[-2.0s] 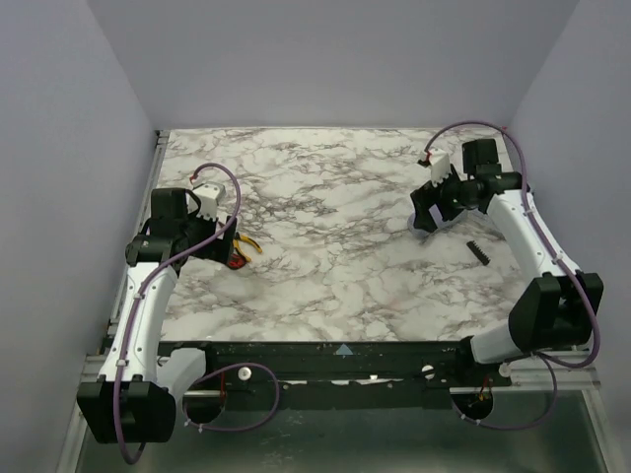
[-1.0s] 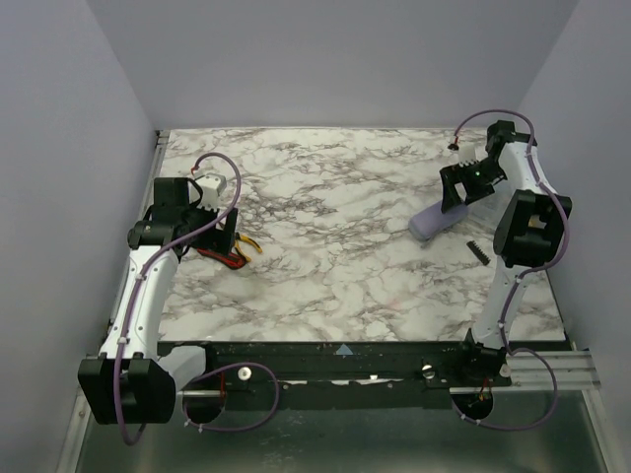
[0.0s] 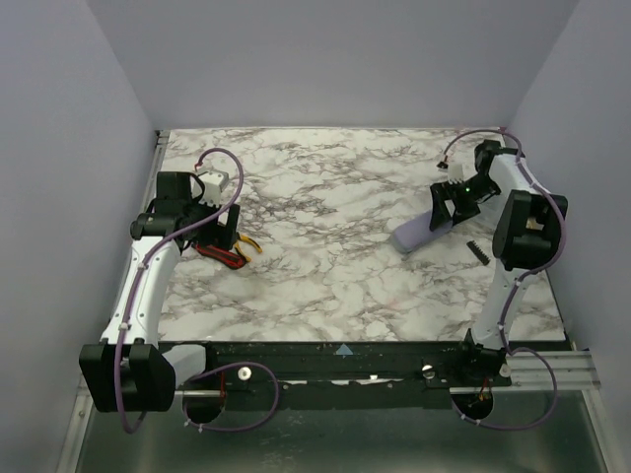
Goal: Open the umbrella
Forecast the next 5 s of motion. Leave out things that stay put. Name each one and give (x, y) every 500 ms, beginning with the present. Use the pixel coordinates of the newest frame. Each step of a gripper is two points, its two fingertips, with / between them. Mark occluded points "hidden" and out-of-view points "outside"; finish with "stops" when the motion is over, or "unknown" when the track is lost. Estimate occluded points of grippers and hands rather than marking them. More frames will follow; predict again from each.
lavender zippered case: (422, 231) (387, 240) (387, 240) (387, 240) (375, 255) (376, 260) stops
robot's left gripper: (204, 229)/(237, 238) (227, 229)/(256, 243) (237, 222)/(264, 235) (235, 220)/(264, 233) (296, 250)/(313, 263) (337, 247)/(348, 253) (335, 275)/(339, 277) (343, 252)/(346, 254) (333, 277)/(335, 277) (335, 263)/(340, 264) (340, 265)/(343, 269)
robot's right gripper: (430, 228)/(449, 224) (406, 254)/(426, 251) (401, 243)/(416, 220) (397, 259)/(405, 234) (388, 271)/(390, 251) (390, 276)/(391, 256) stops

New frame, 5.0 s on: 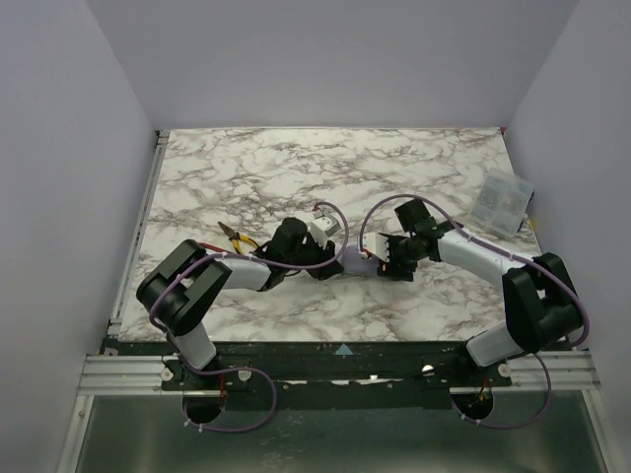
robot's left gripper: (340, 265)/(343, 269) (343, 274)/(346, 279) (344, 274)/(345, 274) (337, 269)/(337, 269) (342, 276)/(342, 276) (339, 278)/(339, 278) (350, 288)/(350, 288) (368, 289)/(368, 290) (369, 290)/(369, 290) (356, 280)/(356, 280) (348, 255)/(348, 255)
robot's right gripper: (391, 277)/(390, 257) (390, 277)/(389, 257) (390, 278)/(389, 257) (391, 278)/(387, 258) (396, 272)/(384, 255) (396, 263)/(379, 233) (405, 247)/(426, 233) (383, 243)/(406, 247) (374, 249)/(388, 251) (375, 250)/(381, 249) (371, 251)/(375, 249)

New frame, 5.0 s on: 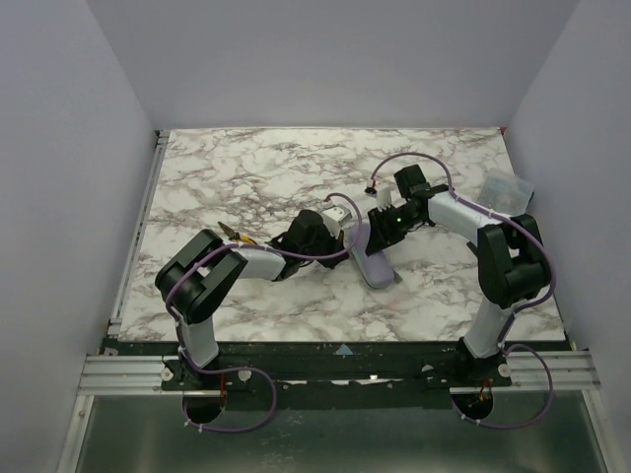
lavender zippered case: (372, 256) (377, 263) (379, 257) (379, 255) (378, 254) (380, 259) (374, 260) (381, 257) (389, 258) (384, 257) (379, 255)
robot's left gripper: (347, 254)/(348, 255) (343, 253)/(343, 253) (342, 261)/(342, 261) (344, 268)/(344, 268) (343, 266)/(343, 266) (339, 258)/(339, 258) (339, 271)/(339, 271) (353, 285)/(353, 285) (365, 288)/(365, 289) (365, 288)/(365, 288) (358, 267)/(358, 267)
robot's right gripper: (371, 251)/(375, 249) (375, 259)/(378, 255) (377, 259)/(382, 238) (385, 266)/(392, 236) (387, 262)/(389, 242) (390, 266)/(387, 251) (388, 264)/(383, 230) (397, 246)/(419, 225) (381, 252)/(407, 254) (388, 261)/(392, 261) (383, 259)/(383, 259)

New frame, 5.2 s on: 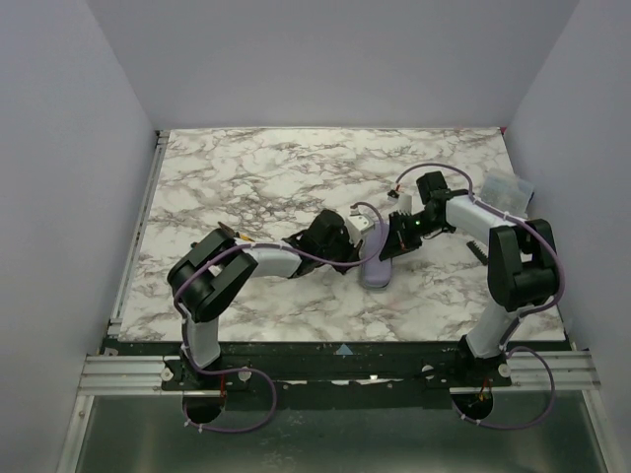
lavender zippered case: (377, 254) (376, 252) (375, 253) (373, 254) (373, 254) (369, 255) (366, 256) (379, 246) (415, 220) (437, 205) (439, 202)
lavender folding umbrella: hidden hidden (380, 255) (379, 255) (379, 255) (379, 255) (379, 255) (391, 246) (426, 216) (442, 165) (417, 141)
robot's left gripper: (359, 261)/(359, 261) (350, 248)/(356, 252) (327, 231)/(345, 240) (322, 234)/(345, 239) (332, 238)/(354, 236) (334, 255)/(348, 254) (336, 256)/(348, 255) (337, 253)/(349, 254) (335, 211)/(356, 214) (309, 194)/(331, 201) (261, 152)/(290, 167)
robot's right gripper: (382, 258)/(383, 258) (378, 252)/(384, 251) (365, 250)/(375, 252) (338, 249)/(352, 253) (338, 251)/(350, 256) (349, 238)/(368, 237) (367, 253)/(390, 249) (376, 255)/(380, 255) (424, 222)/(429, 222) (452, 162)/(458, 162) (429, 122)/(433, 122)

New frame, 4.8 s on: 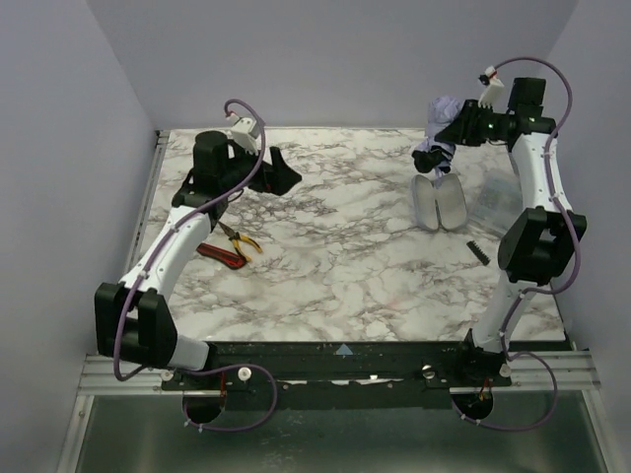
lavender folding umbrella: (438, 136) (385, 148) (359, 164) (357, 145) (357, 141) (356, 141) (356, 136) (356, 142) (359, 144) (362, 135) (357, 142)
robot's left gripper: (276, 168)/(302, 176) (275, 147)/(298, 173) (315, 184)/(327, 210) (327, 205)/(341, 230) (351, 196)/(357, 207) (353, 212)/(353, 212) (349, 244)/(349, 244) (334, 215)/(342, 237) (348, 187)/(350, 201) (361, 203)/(361, 212) (359, 236)/(358, 243)
robot's right gripper: (437, 138)/(442, 138) (389, 136)/(390, 134) (356, 172)/(355, 169) (356, 143)/(357, 141) (355, 144)/(357, 144) (353, 141)/(355, 140) (356, 116)/(358, 114) (355, 122)/(356, 119) (356, 124)/(356, 121) (360, 112)/(359, 107) (354, 106)/(353, 102)

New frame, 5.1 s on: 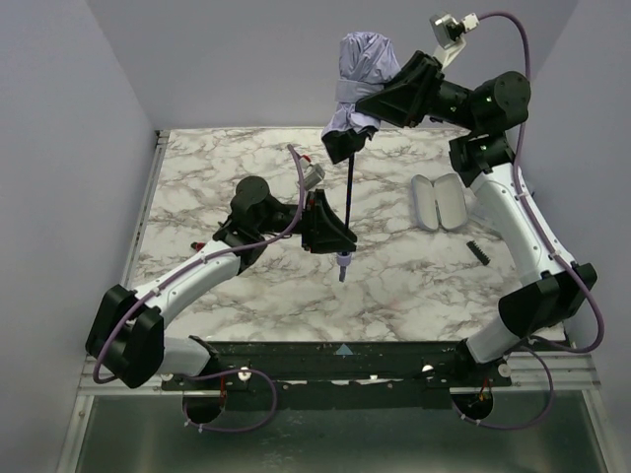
lavender folding umbrella: (356, 143) (356, 138) (353, 142) (361, 164) (366, 187) (370, 203) stops
robot's left gripper: (357, 241)/(357, 247) (352, 265)/(352, 272) (348, 271)/(348, 278) (339, 235)/(344, 254) (313, 168)/(319, 185) (342, 157)/(348, 173) (349, 162)/(351, 168) (351, 165)/(353, 169) (331, 158)/(338, 165) (343, 161)/(349, 171) (345, 163)/(351, 173)
robot's right gripper: (356, 101)/(355, 96) (362, 74)/(362, 69) (357, 73)/(357, 69) (365, 106)/(365, 102) (370, 147)/(370, 140) (363, 162)/(363, 155) (357, 166)/(359, 158) (358, 163)/(361, 155) (359, 164)/(361, 156) (357, 168)/(360, 161) (356, 169)/(358, 161)

